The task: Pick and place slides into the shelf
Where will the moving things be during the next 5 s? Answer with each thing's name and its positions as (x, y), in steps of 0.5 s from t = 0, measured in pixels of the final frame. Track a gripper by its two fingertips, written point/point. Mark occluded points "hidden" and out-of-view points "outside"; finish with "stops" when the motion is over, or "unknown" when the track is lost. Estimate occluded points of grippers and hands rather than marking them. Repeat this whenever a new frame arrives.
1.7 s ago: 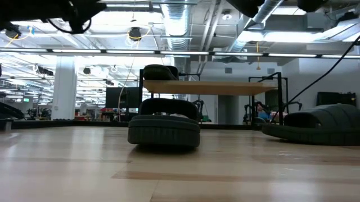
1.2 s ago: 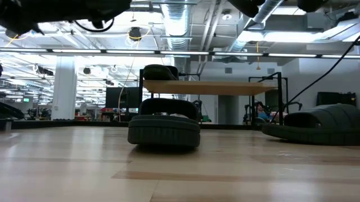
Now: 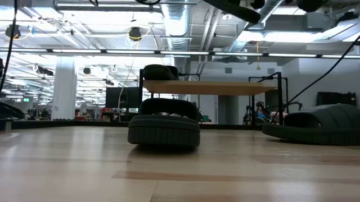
dark slide sandal: (229, 4) (235, 2) (241, 0) (232, 0) hidden hidden hidden hidden hidden hidden hidden
robot's left gripper: outside (197, 4)/(203, 1) (206, 3)/outside outside (211, 5)/outside (212, 7)/(219, 2) outside outside outside outside outside

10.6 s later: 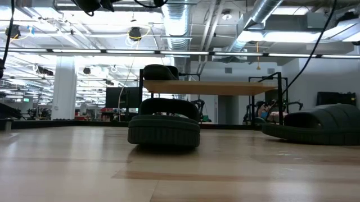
dark slide sandal: hidden hidden hidden hidden hidden (213, 3) (211, 3) (209, 4) (202, 9) (195, 15) (192, 19)
robot's right gripper: outside outside outside outside outside outside outside outside (198, 9)/(205, 2) (216, 31)/(223, 18) (238, 26)/(247, 15)

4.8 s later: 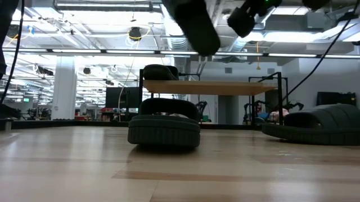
dark slide sandal: (191, 19) (193, 18) (181, 25) (185, 49) (192, 49) (186, 52) (185, 50) (184, 46) (183, 42) (178, 41) (178, 42)
robot's left gripper: outside outside (164, 2)/(164, 2) (175, 22)/(175, 22) (180, 24)/(179, 23) (174, 28)/(173, 28) (177, 27)/(176, 27) (175, 28)/(175, 28) (172, 17)/(172, 16) (164, 17)/(164, 16) (168, 16)/(167, 15)
robot's right gripper: (230, 24)/(238, 13) (252, 35)/(263, 25) (254, 42)/(265, 32) (254, 49)/(265, 40) (252, 56)/(263, 47) (252, 57)/(263, 49) (252, 57)/(263, 49) (252, 57)/(263, 49) (255, 65)/(266, 57) stops

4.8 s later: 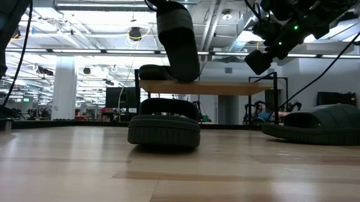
dark slide sandal: (178, 42) (178, 42) (180, 48) (181, 54) (184, 57) (186, 56) (189, 56) (190, 56) (191, 55) (198, 63) (202, 67)
robot's left gripper: (168, 16)/(167, 15) (168, 15)/(167, 15) (172, 22)/(171, 21) (173, 31)/(172, 31) (178, 36)/(177, 36) (181, 37)/(181, 37) (183, 36)/(183, 36) (184, 35)/(183, 36) (184, 33)/(183, 35) (188, 28)/(187, 31) (189, 18)/(189, 22)
robot's right gripper: (255, 66)/(266, 58) (255, 66)/(266, 58) (255, 66)/(266, 58) (255, 66)/(266, 58) (255, 66)/(266, 58) (253, 67)/(264, 60) (253, 67)/(264, 60) (256, 73)/(267, 66) (256, 73)/(267, 66) (256, 73)/(267, 66) (254, 68)/(266, 62)

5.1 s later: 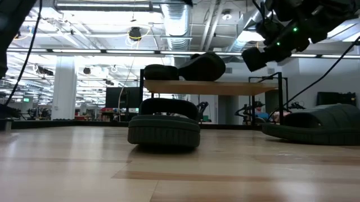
robot's left gripper: (190, 5)/(191, 9) outside outside outside outside outside outside outside outside outside outside
robot's right gripper: (252, 65)/(265, 60) (241, 43)/(253, 42) (222, 9)/(232, 12) (223, 10)/(230, 12) (215, 19)/(215, 19) (197, 32)/(197, 32) (208, 43)/(208, 43) (220, 62)/(220, 62) (221, 68)/(222, 66) (220, 62)/(222, 61) (215, 61)/(217, 59)

